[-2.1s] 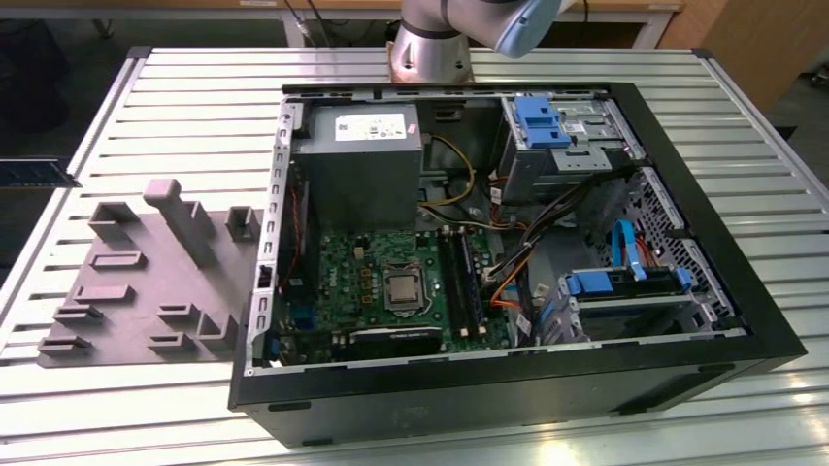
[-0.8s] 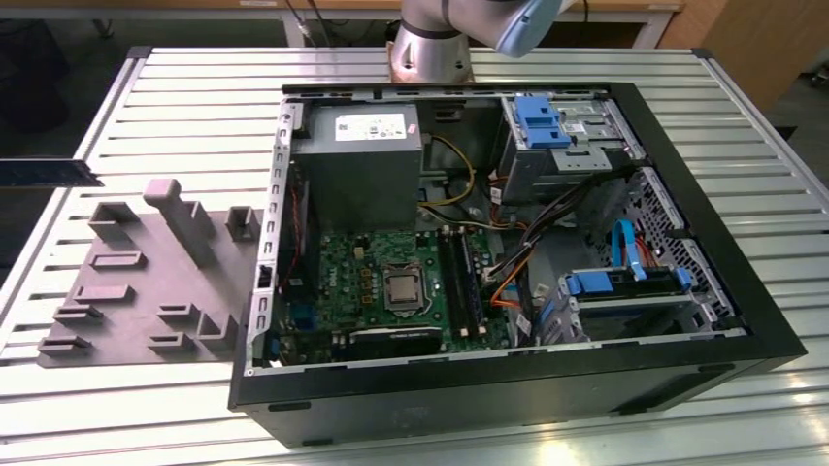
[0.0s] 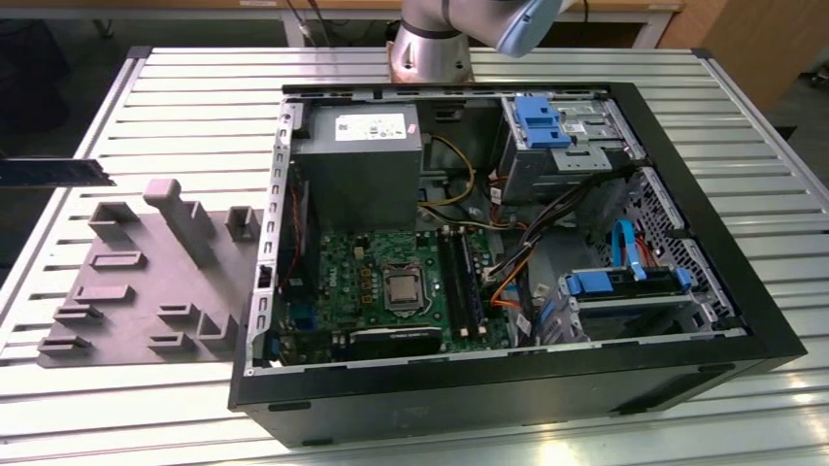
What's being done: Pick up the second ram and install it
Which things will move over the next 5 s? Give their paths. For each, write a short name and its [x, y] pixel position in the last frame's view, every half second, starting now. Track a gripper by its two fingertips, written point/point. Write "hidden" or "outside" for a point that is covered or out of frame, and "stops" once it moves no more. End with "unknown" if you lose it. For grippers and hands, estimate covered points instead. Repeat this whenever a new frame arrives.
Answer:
blue RAM stick: [1, 172] [8, 172] [14, 172] [18, 172] [23, 172] [28, 172] [34, 172] [40, 172] [44, 172] [49, 171] [53, 171]
gripper: outside outside outside [2, 172]/[1, 173] [5, 172]/[4, 173] [11, 171]/[10, 173] [17, 171]/[16, 173] [23, 171]/[22, 173] [27, 171]/[27, 172] [32, 171]/[31, 172] [37, 170]/[36, 172]

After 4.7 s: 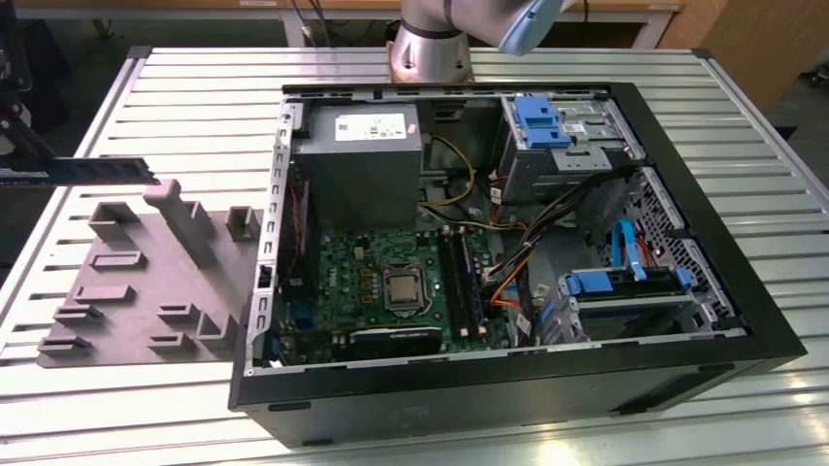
blue RAM stick: [50, 171] [55, 171] [59, 171] [62, 171] [66, 171] [70, 171] [75, 171] [79, 171] [84, 171] [88, 170] [92, 170]
gripper: [34, 171]/[33, 172] [38, 170]/[37, 172] [42, 170]/[41, 172] [46, 170]/[45, 172] [50, 170]/[49, 172] [55, 170]/[54, 171] [60, 170]/[59, 171] [65, 170]/[64, 171] [70, 169]/[69, 171] [74, 169]/[73, 171] [77, 169]/[77, 171]

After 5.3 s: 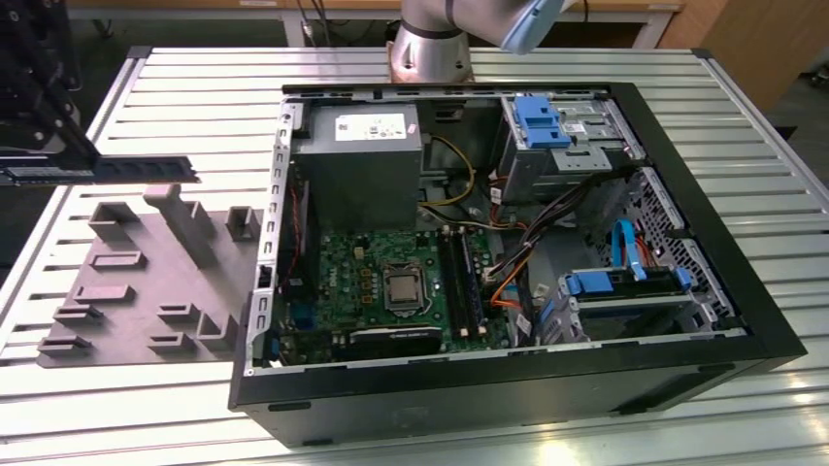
blue RAM stick: [95, 170] [99, 170] [104, 170] [108, 170] [112, 170] [116, 170] [120, 170] [124, 170] [128, 169] [131, 169] [135, 169]
gripper: [80, 169]/[79, 170] [84, 169]/[83, 170] [88, 169]/[87, 170] [92, 169]/[92, 170] [97, 168]/[96, 170] [101, 168]/[100, 170] [104, 168]/[104, 170] [109, 168]/[108, 169] [114, 168]/[113, 169] [119, 168]/[118, 169] [123, 167]/[122, 169]

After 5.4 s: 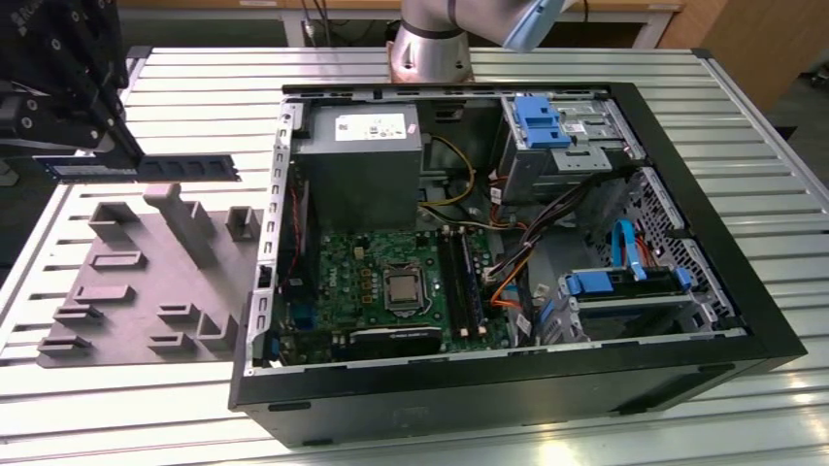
blue RAM stick: [139, 168] [141, 168] [144, 168] [147, 168] [149, 168] [152, 168] [155, 168] [159, 168] [164, 168] [170, 168] [175, 167]
gripper: [124, 167]/[123, 169] [126, 167]/[125, 169] [128, 167]/[128, 169] [132, 167]/[131, 169] [134, 167]/[134, 168] [138, 167]/[137, 168] [141, 167]/[141, 168] [145, 166]/[145, 168] [150, 166]/[149, 168] [155, 166]/[154, 168] [161, 166]/[160, 167]

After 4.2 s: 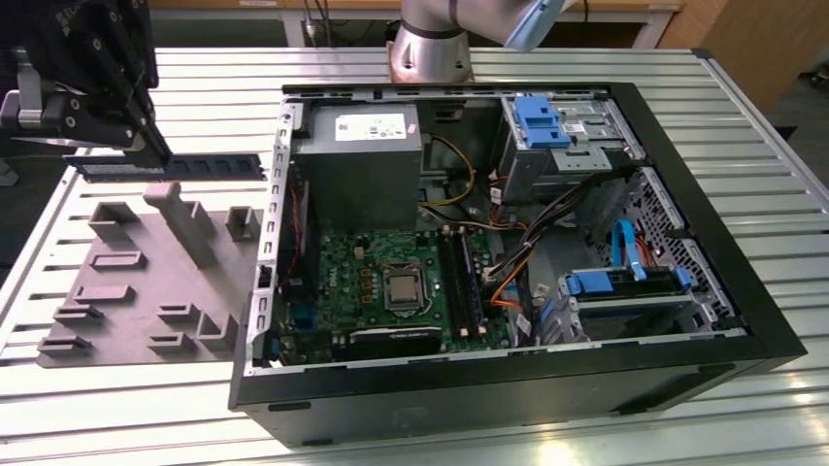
blue RAM stick: [167, 168] [172, 167] [178, 167] [187, 167] [198, 167] [210, 166] [222, 166] [232, 166] [245, 166] [257, 165] [269, 164]
gripper: [152, 166]/[151, 168] [157, 166]/[156, 168] [164, 166]/[164, 167] [173, 165]/[173, 167] [183, 165]/[182, 167] [194, 165]/[194, 166] [207, 164]/[206, 166] [218, 164]/[217, 165] [229, 163]/[229, 165] [242, 163]/[241, 164] [254, 163]/[254, 164]

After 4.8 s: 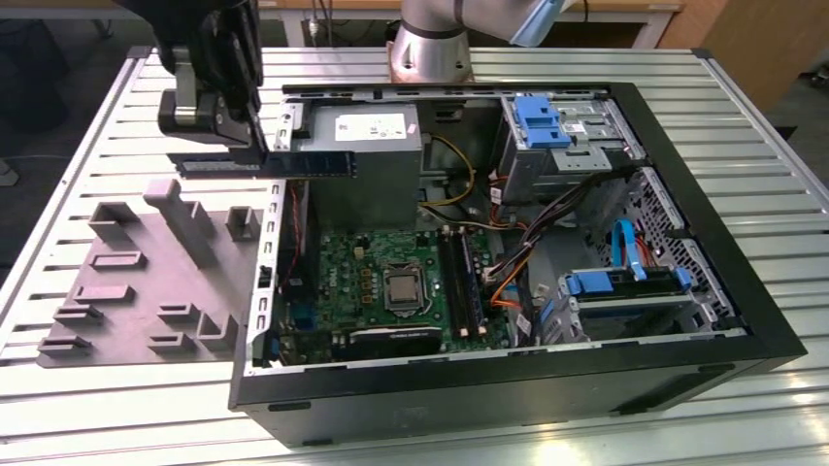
blue RAM stick: [264, 164] [275, 164] [287, 164] [298, 164] [311, 164] [326, 163] [339, 163] [354, 163] [366, 163] [375, 163] [381, 163]
gripper: [249, 163]/[249, 164] [261, 162]/[261, 164] [274, 162]/[274, 163] [287, 161]/[286, 163] [299, 161]/[299, 162] [314, 160]/[314, 162] [329, 160]/[329, 161] [343, 160]/[343, 161] [357, 159]/[357, 161] [369, 159]/[369, 161] [370, 159]/[370, 161]

